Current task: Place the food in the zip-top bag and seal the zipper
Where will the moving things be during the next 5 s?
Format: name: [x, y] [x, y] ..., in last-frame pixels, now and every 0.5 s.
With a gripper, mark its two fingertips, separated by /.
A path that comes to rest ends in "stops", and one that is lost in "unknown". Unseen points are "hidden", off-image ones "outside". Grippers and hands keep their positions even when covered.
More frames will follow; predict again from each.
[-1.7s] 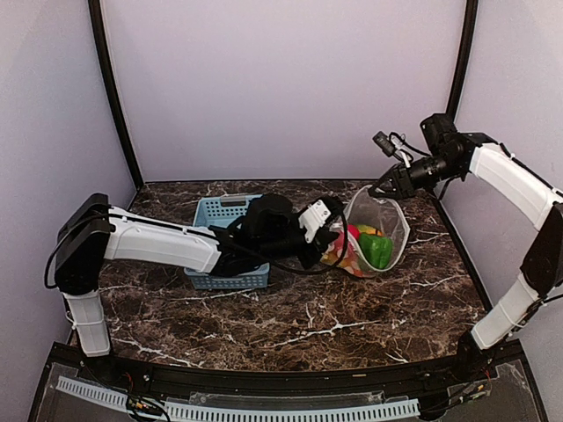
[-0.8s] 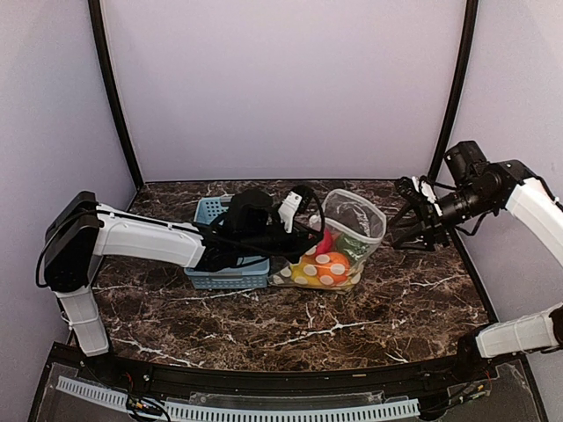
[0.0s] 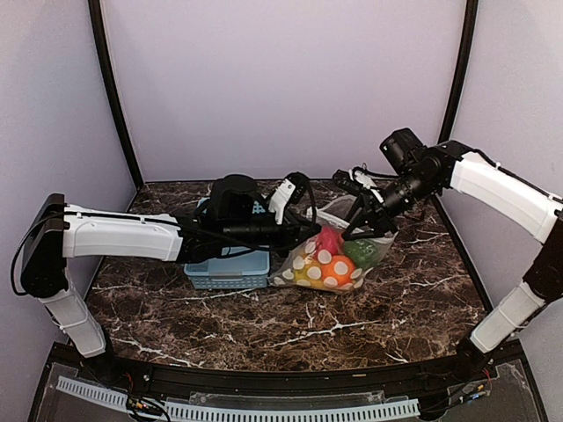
red toy fruit: [327, 242] [321, 241] [321, 244] [315, 248] [314, 248] [314, 247] [315, 249] stops
green toy pepper: [362, 252] [357, 241] [355, 243] [354, 244] [354, 244] [354, 244] [354, 247] stops
yellow toy fruit: [309, 273] [310, 274] [312, 278] [312, 281] stops
robot's left gripper: [320, 229]/[320, 229] [304, 212]/[318, 227] [309, 220]/[320, 231] [318, 212]/[325, 220] [318, 211]/[326, 220] [317, 219]/[320, 222] [316, 218]/[317, 219] [323, 230]/[323, 230] stops
robot's right gripper: [344, 238]/[342, 229] [341, 222]/[341, 222] [342, 227]/[342, 226] [339, 229]/[339, 228] [338, 229]/[338, 229] [338, 228]/[338, 228] [336, 210]/[336, 204] [323, 213]/[322, 204] [325, 220]/[322, 212] [324, 219]/[322, 213] [319, 223]/[318, 220]

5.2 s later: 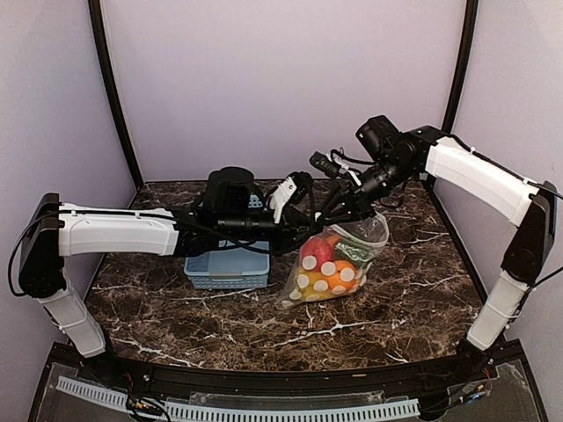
clear polka-dot zip-top bag: [334, 258] [335, 258] [333, 257] [324, 255] [321, 246] [322, 245] [326, 246] [333, 252] [340, 243] [350, 209] [352, 251]
red toy fruit: [316, 252] [316, 253] [314, 252] [306, 248] [307, 238] [307, 237] [312, 238] [320, 243] [326, 234] [337, 200] [339, 238]
green toy pepper: [353, 251] [353, 251] [353, 251] [347, 248] [346, 234] [347, 232] [351, 231] [356, 235] [364, 229] [373, 204] [373, 260]
orange toy fruit: [340, 276] [340, 276] [338, 276] [331, 273] [331, 261] [332, 258] [338, 257] [344, 262] [348, 253] [353, 221] [346, 263]
yellow toy fruit: [311, 285] [311, 285] [310, 285] [302, 281] [301, 271] [302, 269] [308, 271] [318, 277] [322, 266] [329, 217] hidden
robot's left gripper: [321, 229]/[322, 229] [321, 228]/[322, 230] [322, 228]/[322, 229] [306, 220]/[307, 220] [296, 214]/[296, 214] [292, 217]/[292, 217] [290, 217]/[290, 218] [294, 223]/[294, 224] [304, 220]/[304, 220] [316, 187]/[317, 187] [296, 218]/[307, 231]
robot's right gripper: [319, 223]/[318, 219] [318, 221]/[318, 219] [320, 221]/[319, 219] [315, 215]/[314, 213] [331, 209]/[331, 208] [360, 214]/[360, 213] [376, 213]/[376, 211] [384, 217]/[384, 216] [393, 214]/[393, 213] [402, 186]/[403, 185] [400, 221]/[403, 206]

